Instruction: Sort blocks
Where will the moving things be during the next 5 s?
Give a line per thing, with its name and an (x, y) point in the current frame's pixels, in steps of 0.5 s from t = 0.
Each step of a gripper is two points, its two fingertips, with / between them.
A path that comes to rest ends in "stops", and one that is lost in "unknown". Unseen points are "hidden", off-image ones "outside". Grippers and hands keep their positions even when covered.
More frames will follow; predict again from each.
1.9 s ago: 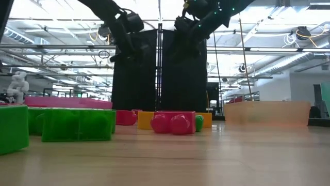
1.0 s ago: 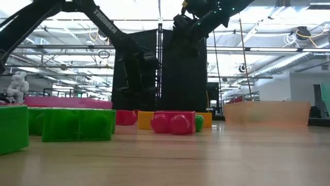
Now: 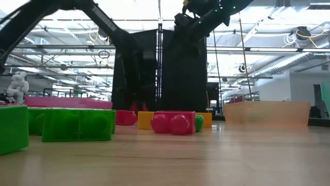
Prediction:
small red block: (139, 107) (110, 78) (87, 91) hidden hidden hidden hidden hidden hidden hidden hidden
long red block: (27, 114) (27, 114) (27, 114) (27, 114) (27, 114) (27, 114) (27, 114) (27, 114) (31, 114) (48, 99) (70, 83)
robot's left gripper: (134, 109)/(139, 109) (110, 70)/(114, 71) (81, 93)/(86, 94) (77, 100)/(88, 101) (75, 81)/(86, 75) (59, 75)/(70, 69) (39, 93)/(54, 92) (25, 111)/(39, 119) (25, 123)/(35, 128) (50, 105)/(57, 107) (75, 75)/(82, 77)

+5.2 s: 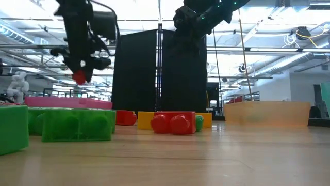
red block: (6, 116) (6, 116) (6, 116) (6, 116) (6, 116) hidden hidden hidden (85, 80) (80, 93) hidden
robot's left gripper: (81, 78)/(88, 80) (79, 93)/(89, 96) (82, 75)/(93, 71) (35, 69)/(46, 62) outside outside outside (49, 99)/(53, 101) (81, 76)/(87, 78) (74, 95)/(80, 96) (66, 89)/(82, 91)

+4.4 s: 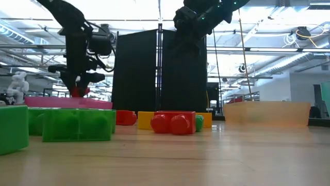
long green block: hidden hidden hidden hidden hidden hidden (76, 69) (109, 20) hidden hidden hidden
robot's left gripper: (74, 94)/(81, 96) (68, 94)/(84, 97) (50, 72)/(69, 72) (28, 86)/(54, 88) outside/(28, 129) (12, 129)/(27, 130) (54, 103)/(67, 100) (115, 29)/(122, 20) outside outside outside
robot's right gripper: (166, 52)/(169, 60) (166, 51)/(169, 59) (166, 51)/(169, 59) (166, 51)/(169, 59) (167, 52)/(170, 60) (167, 52)/(170, 60) (161, 23)/(161, 36) outside/(171, 7) outside outside outside

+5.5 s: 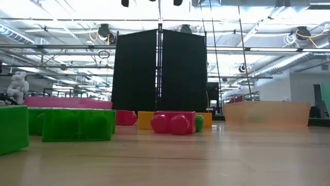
long green block: hidden hidden hidden hidden (254, 80) (259, 112) (266, 117) stops
yellow block: (197, 120) (197, 120) (197, 120) (197, 120) (197, 120) (197, 120) (197, 120) (197, 120) (191, 114) (191, 114) (191, 119)
robot's left gripper: outside outside outside (141, 10)/outside (130, 30)/(141, 19) (128, 33)/(139, 23) (127, 35)/(137, 26) stops
robot's right gripper: outside outside outside (190, 18)/(194, 21) (238, 79)/(246, 79) (240, 92)/(258, 93) (188, 32)/(193, 46) (189, 90)/(186, 94) (198, 121)/(189, 119) (196, 132)/(191, 127) (191, 130)/(190, 128)

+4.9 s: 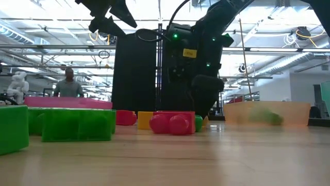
yellow block: (192, 120) (188, 117) (204, 73) (288, 21) hidden hidden hidden hidden hidden hidden hidden
robot's left gripper: (126, 37)/(136, 27) (126, 37)/(136, 27) (122, 42)/(131, 32) (122, 42)/(132, 32) (123, 42)/(132, 32) (122, 42)/(131, 33) (122, 42)/(131, 32) (121, 43)/(130, 34) (117, 46)/(126, 38) (115, 48)/(123, 41) (112, 50)/(120, 44)
robot's right gripper: (192, 131)/(190, 128) (190, 128)/(190, 127) (200, 81)/(201, 83) (297, 24)/(293, 33) outside outside outside (215, 47)/(216, 51) (202, 86)/(198, 86) (202, 121)/(192, 114) (198, 111)/(188, 105)

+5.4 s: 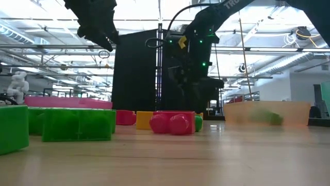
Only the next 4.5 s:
yellow block: (194, 119) (193, 119) (207, 99) (233, 48) (254, 8) hidden hidden hidden hidden hidden
robot's right gripper: (196, 115)/(187, 110) (203, 124)/(192, 120) (198, 123)/(195, 121) (198, 84)/(197, 85) (282, 4)/(276, 15) outside outside outside outside (188, 51)/(204, 55)

